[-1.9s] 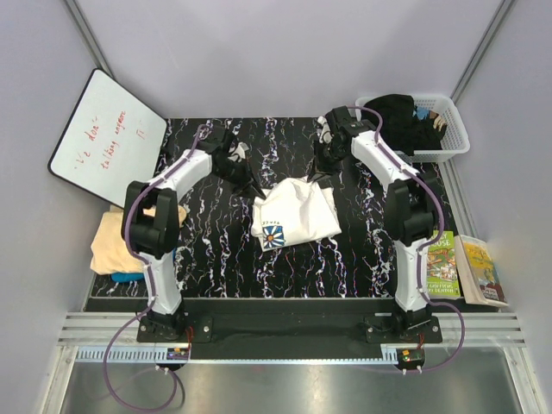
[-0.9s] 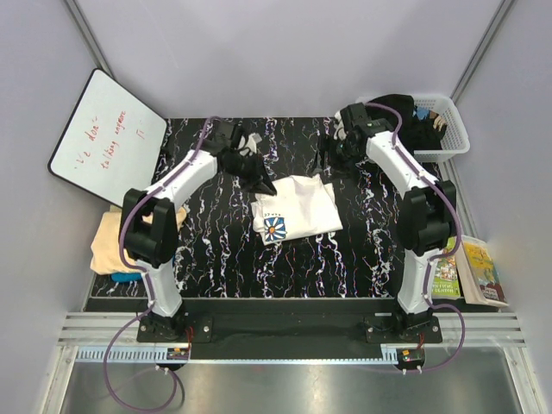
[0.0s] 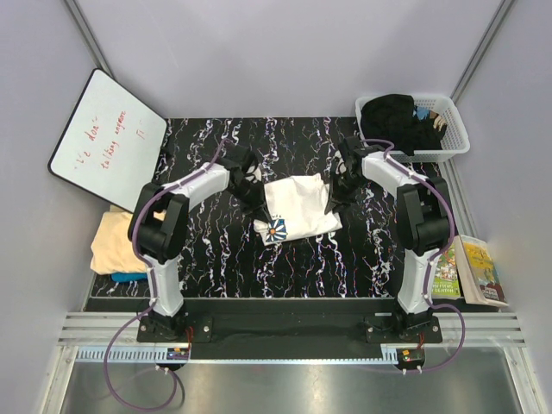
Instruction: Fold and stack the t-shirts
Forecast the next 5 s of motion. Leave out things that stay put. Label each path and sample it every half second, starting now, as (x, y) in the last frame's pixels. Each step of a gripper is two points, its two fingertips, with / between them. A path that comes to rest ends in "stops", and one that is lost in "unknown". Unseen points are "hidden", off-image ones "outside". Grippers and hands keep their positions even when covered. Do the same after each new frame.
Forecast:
white t-shirt with daisy print: (298, 210) (299, 211) (302, 223) stops
folded pale yellow t-shirt: (135, 240) (135, 240) (135, 240) (135, 240) (135, 240) (135, 240) (135, 240) (135, 240) (134, 240) (136, 241) (156, 239)
folded blue t-shirt: (141, 250) (141, 250) (141, 250) (141, 250) (141, 250) (141, 250) (141, 250) (141, 250) (141, 250) (143, 250) (163, 248)
robot's left gripper: (271, 222)/(272, 221) (271, 221)/(271, 221) (253, 245)/(277, 236) (280, 209)/(280, 209) (287, 230)/(287, 230) (273, 231)/(273, 231) (199, 209)/(224, 204) (153, 241)/(184, 241) (155, 251)/(181, 252) (164, 252)/(164, 252) (188, 246)/(188, 247)
robot's right gripper: (327, 213)/(329, 214) (334, 218)/(334, 218) (330, 236)/(347, 240) (325, 211)/(325, 211) (312, 220)/(312, 220) (315, 219)/(315, 219) (320, 196)/(320, 196) stops

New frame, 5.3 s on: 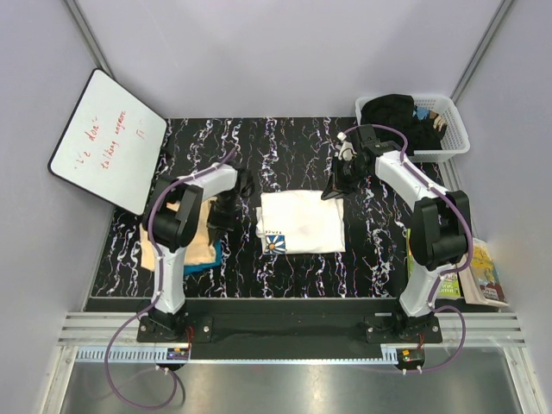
white t-shirt with daisy print: (302, 223) (302, 223) (302, 223) (302, 223) (302, 223) (306, 224) (302, 217) (274, 210) (235, 210) (213, 215) (205, 221)
folded pale yellow t-shirt: (179, 234) (202, 230) (202, 230) (202, 230) (202, 230) (202, 230) (202, 230) (201, 231) (200, 232) stops
folded blue t-shirt: (186, 243) (208, 241) stops
robot's left gripper: (213, 245)/(213, 245) (227, 231)/(250, 232) (257, 214)/(282, 208) (258, 226)/(283, 218) (256, 232)/(282, 225) (279, 235)/(280, 235) (275, 225)/(277, 225) (249, 210)/(251, 210) (207, 214)/(209, 213) (185, 227)/(187, 225) (170, 236)/(172, 235)
robot's right gripper: (323, 198)/(323, 198) (324, 197)/(324, 197) (325, 200)/(325, 200) (326, 203)/(326, 203) (325, 215)/(325, 215) (322, 217)/(322, 217) (312, 202)/(333, 208) (313, 195)/(334, 200) (312, 195)/(334, 200) (313, 197)/(334, 203) (312, 199)/(334, 205)

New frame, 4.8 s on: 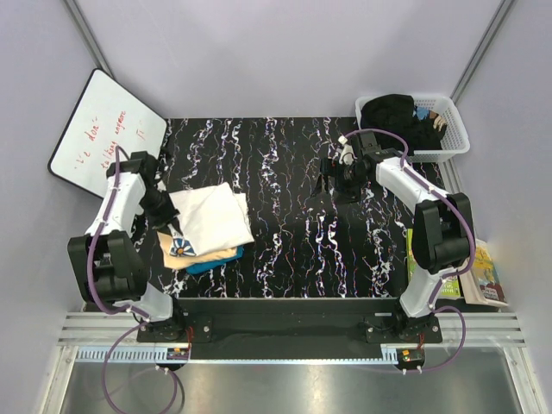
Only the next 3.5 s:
white t-shirt with daisy print: (208, 220) (202, 223) (201, 223) (201, 223) (200, 224) (190, 228) (158, 238) (136, 241)
folded pale yellow t-shirt: (198, 233) (196, 234) (196, 235) (196, 235) (195, 235) (185, 237) (150, 246) (132, 249)
folded blue t-shirt: (207, 241) (204, 243) (203, 243) (203, 243) (202, 243) (192, 246) (156, 254) (140, 258)
robot's left gripper: (177, 235)/(179, 233) (158, 250)/(182, 237) (152, 201)/(174, 189) (255, 202)/(255, 202) (257, 229)/(257, 229) (235, 245)/(235, 245) (201, 257)/(201, 257) (181, 256)/(184, 255)
robot's right gripper: (313, 198)/(334, 203) (312, 200)/(334, 205) (312, 200)/(334, 205) (313, 205)/(335, 210) stops

